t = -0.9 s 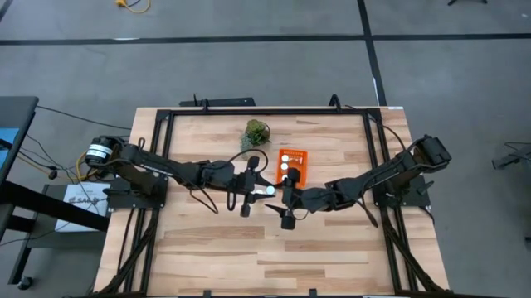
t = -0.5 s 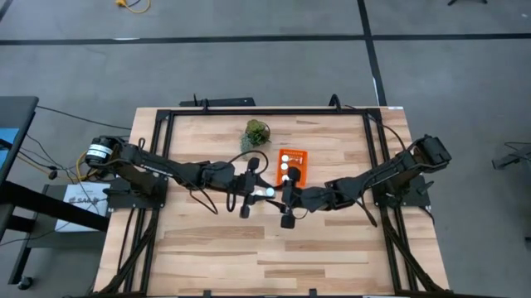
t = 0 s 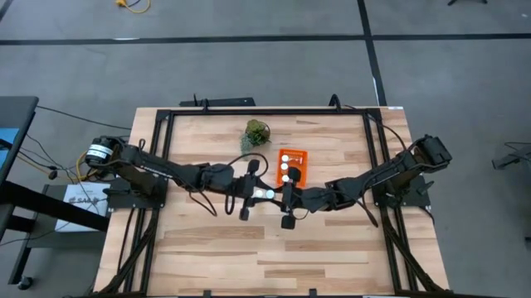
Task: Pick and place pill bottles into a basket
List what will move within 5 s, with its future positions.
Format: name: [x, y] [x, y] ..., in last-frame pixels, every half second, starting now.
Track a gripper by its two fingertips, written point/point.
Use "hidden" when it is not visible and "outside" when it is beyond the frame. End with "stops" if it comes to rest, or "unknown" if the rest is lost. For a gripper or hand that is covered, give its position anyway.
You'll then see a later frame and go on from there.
white-capped pill bottle: [270, 196] [270, 196] [276, 175] [291, 151] [296, 158] [295, 162] [295, 165] stops
robot's left gripper: [276, 192]/[275, 199] [278, 192]/[276, 204] [261, 174]/[263, 190] [254, 163]/[258, 177] [253, 163]/[258, 176] [253, 162]/[258, 176] [254, 162]/[258, 175] [250, 157]/[255, 171] [236, 150]/[241, 163] stops
robot's right gripper: [266, 198]/[267, 192] [266, 198]/[267, 192] [272, 178]/[274, 172] [287, 153]/[290, 149] [291, 159]/[294, 156] [291, 165]/[294, 161] [290, 166]/[296, 159] [279, 174]/[283, 164] [265, 196]/[268, 185] [258, 203]/[262, 189] [258, 198]/[263, 185]

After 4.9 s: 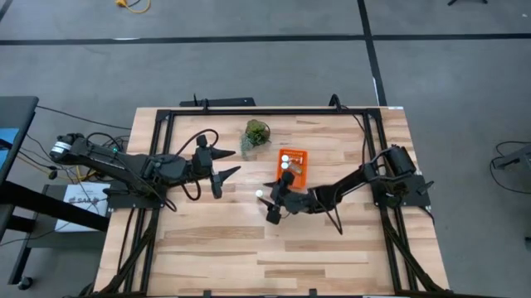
white-capped pill bottle: [260, 197] [260, 197] [260, 197] [260, 197] [259, 196] [259, 195] [273, 181] [289, 172] [295, 173] stops
robot's right gripper: [259, 198]/[263, 186] [259, 200]/[262, 187] [258, 199]/[261, 186] [258, 200]/[260, 188] [258, 197]/[260, 190] [258, 196]/[260, 189] [263, 182]/[264, 176] [292, 174]/[294, 168] [294, 172]/[296, 167] [292, 175]/[295, 166] [293, 171]/[297, 159]

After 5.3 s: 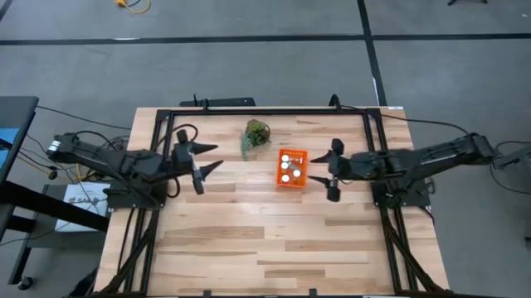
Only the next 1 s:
robot's left gripper: [220, 147]/[225, 160] [216, 158]/[219, 171] [212, 164]/[215, 176]
robot's right gripper: [307, 175]/[309, 162] [329, 174]/[332, 162] [324, 190]/[322, 176]

